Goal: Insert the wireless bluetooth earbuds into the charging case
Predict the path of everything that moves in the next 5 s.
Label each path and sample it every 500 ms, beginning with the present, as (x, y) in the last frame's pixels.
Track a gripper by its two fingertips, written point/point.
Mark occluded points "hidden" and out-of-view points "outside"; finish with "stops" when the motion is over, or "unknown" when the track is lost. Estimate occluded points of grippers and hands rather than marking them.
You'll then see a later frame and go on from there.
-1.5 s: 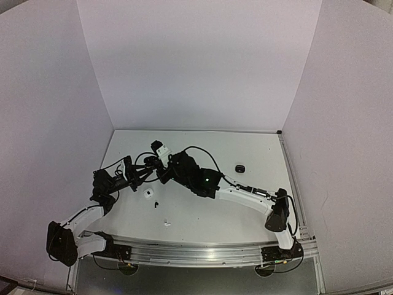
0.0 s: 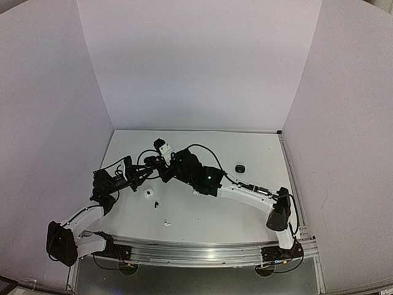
black charging case: (150, 161) (150, 161) (149, 159) (147, 157) (147, 158) (147, 158) (140, 158) (128, 159) (124, 161) stops
black earbud: (151, 162) (151, 162) (150, 160) (149, 159) (149, 159) (149, 159) (142, 159) (130, 160) (126, 162) stops
left gripper: (152, 165)/(155, 167) (151, 164)/(155, 167) (150, 163)/(153, 165) (148, 162)/(152, 164) (148, 162)/(152, 164) (148, 162)/(152, 164) (142, 162)/(145, 164) (130, 163)/(134, 163) (125, 165)/(129, 165) stops
right gripper: (152, 163)/(154, 161) (153, 164)/(155, 160) (150, 167)/(155, 157) (153, 159)/(154, 155) (152, 162)/(154, 156) (151, 162)/(153, 157) (152, 170)/(154, 165) (155, 187)/(157, 182) (155, 201)/(157, 197) (154, 205)/(157, 201) (154, 206)/(158, 202)

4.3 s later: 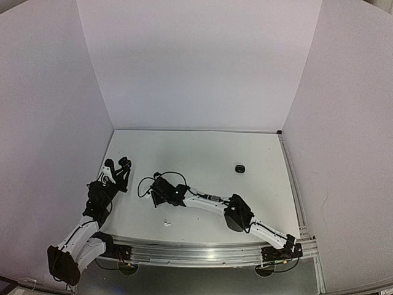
black charging case: (125, 162) (125, 162) (125, 162) (125, 162) (125, 162) (125, 162) (126, 163) (129, 157) (131, 149) stops
black earbud: (156, 205) hidden hidden hidden hidden hidden hidden (137, 136) (126, 144) (122, 149) (123, 154)
left gripper: (126, 167)/(130, 166) (126, 167)/(130, 166) (126, 167)/(130, 166) (126, 167)/(130, 166) (126, 167)/(130, 166) (126, 167)/(130, 166) (127, 167)/(132, 167) (130, 161)/(134, 161) (131, 152)/(135, 154) stops
right gripper: (154, 205)/(157, 201) (154, 206)/(158, 202) (154, 206)/(158, 203) (155, 206)/(158, 203) (155, 206)/(158, 203) (155, 205)/(157, 203) (157, 191)/(159, 189) (139, 144)/(141, 142) (125, 146)/(127, 143) (121, 150)/(124, 147) (122, 155)/(125, 152)

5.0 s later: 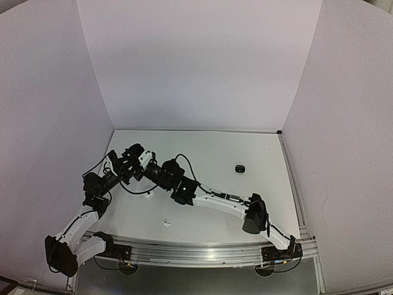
black earbud: (123, 154) (126, 151) (128, 151) (129, 150) (132, 150) stops
right gripper: (122, 155)/(125, 152) (125, 153)/(127, 149) (126, 152)/(129, 149) (129, 152)/(131, 149) (131, 152)/(133, 149) stops

